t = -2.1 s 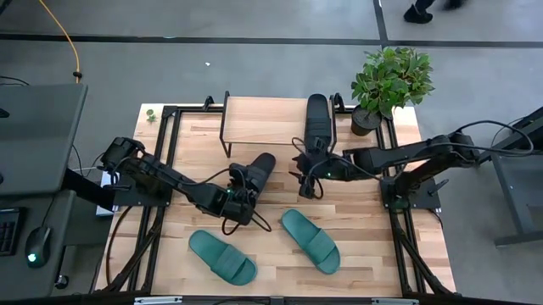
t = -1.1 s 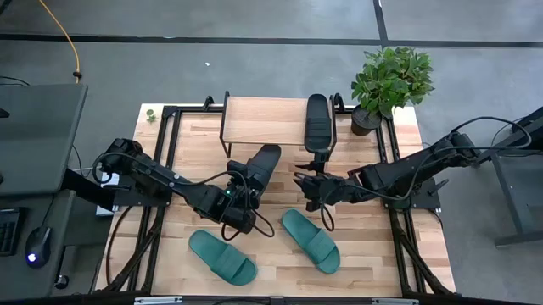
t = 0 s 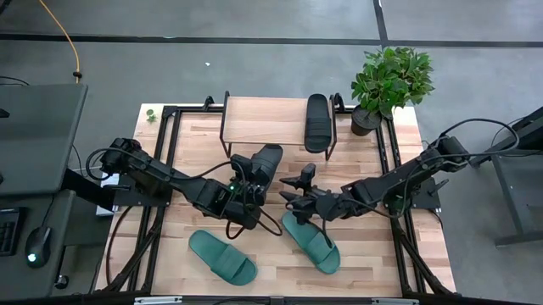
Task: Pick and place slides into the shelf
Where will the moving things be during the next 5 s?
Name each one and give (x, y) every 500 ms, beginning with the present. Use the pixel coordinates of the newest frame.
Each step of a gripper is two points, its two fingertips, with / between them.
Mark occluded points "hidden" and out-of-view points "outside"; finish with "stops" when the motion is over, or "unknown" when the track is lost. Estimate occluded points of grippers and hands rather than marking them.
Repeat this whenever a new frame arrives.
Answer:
black slide sandal: (262, 172) (266, 198) (261, 207) stops
robot's left gripper: (260, 164)/(260, 166) (260, 176)/(260, 178) (258, 184)/(258, 186) (242, 208)/(242, 210) (240, 220)/(237, 229) (242, 220)/(239, 232) (246, 217)/(243, 229) (250, 219)/(246, 230) (251, 215)/(249, 226) stops

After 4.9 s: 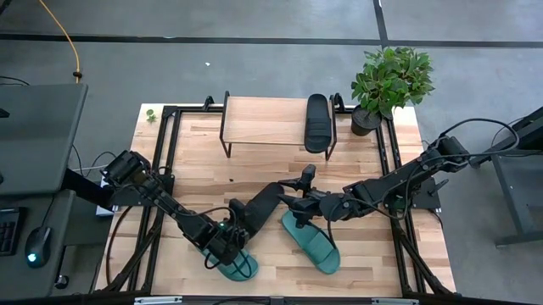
black slide sandal: (259, 211) (259, 211) (259, 211) (259, 208) (259, 207) (259, 207) (258, 205) (254, 202) (257, 192) (261, 181) (264, 173)
robot's left gripper: (252, 213)/(249, 223) (252, 212)/(249, 223) (252, 210)/(248, 221) (253, 203)/(250, 214) (251, 211)/(251, 213) (250, 211)/(250, 211) (248, 207)/(248, 207) (246, 198)/(246, 198) (250, 190)/(250, 190) (254, 182)/(254, 183) (256, 173)/(256, 173)
robot's right gripper: (277, 195)/(278, 183) (277, 195)/(278, 183) (277, 195)/(278, 183) (277, 195)/(278, 183) (277, 195)/(278, 183) (277, 194)/(278, 182) (277, 194)/(278, 182) (280, 182)/(284, 170) (280, 186)/(284, 173) (275, 190)/(279, 177) (261, 196)/(265, 184)

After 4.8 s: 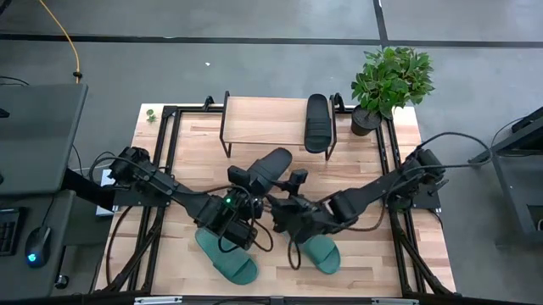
black slide sandal: (264, 174) (264, 173) (266, 174) (267, 176) (265, 176) (263, 176) (267, 172) (273, 166) (282, 153) (289, 140) (293, 131)
robot's left gripper: (256, 176)/(256, 176) (256, 174)/(256, 174) (256, 178)/(256, 178) (261, 182)/(261, 182) (261, 181)/(261, 181) (262, 181)/(262, 181) (261, 182)/(261, 182) (256, 176)/(257, 182) (236, 160)/(240, 171) (221, 152)/(226, 162) (227, 164)/(230, 175)
robot's right gripper: (266, 193)/(269, 181) (261, 192)/(265, 180) (262, 188)/(266, 177) (263, 187)/(267, 175) (266, 183)/(270, 172) (269, 176)/(271, 172) (272, 174)/(272, 174) (277, 169)/(277, 169) (288, 154)/(288, 154) (305, 133)/(305, 133) (306, 128)/(306, 128)

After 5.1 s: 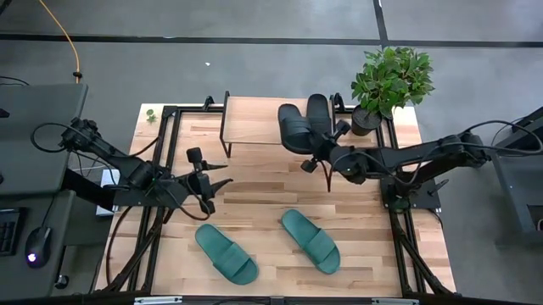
black slide sandal: (294, 130) (291, 125) (292, 119) (292, 119) (292, 119) (291, 117) (292, 122) stops
robot's right gripper: (306, 129)/(306, 129) (301, 127)/(301, 127) (301, 120)/(301, 120) (302, 119)/(302, 119) (298, 119)/(298, 119) (297, 122)/(298, 121) (298, 126)/(300, 123) (298, 129)/(303, 120) (300, 129)/(307, 119) (298, 135)/(304, 124) (297, 143)/(303, 132)

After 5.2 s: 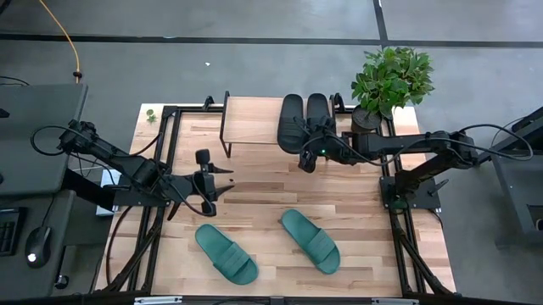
robot's left gripper: (234, 173)/(235, 185) (235, 183)/(235, 195) (235, 195)/(232, 207) (228, 204)/(225, 216) (226, 219)/(224, 230) (225, 233)/(223, 244) (227, 242)/(226, 252) (230, 255)/(230, 264) (232, 259)/(231, 269) (232, 261)/(232, 264) (231, 262)/(231, 263)
robot's right gripper: (297, 144)/(303, 133) (292, 162)/(295, 150) (289, 179)/(290, 166) (285, 187)/(286, 173) (287, 196)/(287, 182) (287, 198)/(288, 184) (288, 204)/(288, 190) (289, 212)/(289, 197) (291, 219)/(290, 204) stops

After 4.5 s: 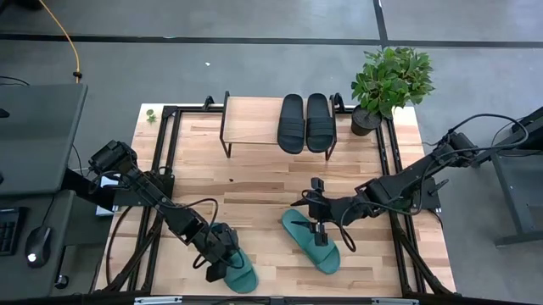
green slide sandal: (232, 258) (231, 254) (229, 245) (229, 230) (230, 223) (230, 231) (229, 243) (230, 251) (229, 252) (229, 252) (232, 231)
robot's left gripper: (232, 261)/(232, 264) (231, 262)/(231, 263) (228, 253)/(228, 254) (228, 240)/(228, 241) (226, 236)/(226, 237) (225, 240)/(224, 241) (220, 254)/(220, 255) (219, 262)/(219, 262) (218, 263)/(218, 263) (219, 263)/(219, 264) (231, 243)/(230, 243)
robot's right gripper: (291, 222)/(291, 207) (291, 219)/(291, 204) (290, 213)/(291, 198) (287, 202)/(289, 187) (279, 197)/(281, 182) (272, 205)/(271, 190) (271, 211)/(267, 198) (258, 221)/(254, 209) (248, 218)/(245, 207) (251, 222)/(247, 213) (252, 223)/(250, 212)

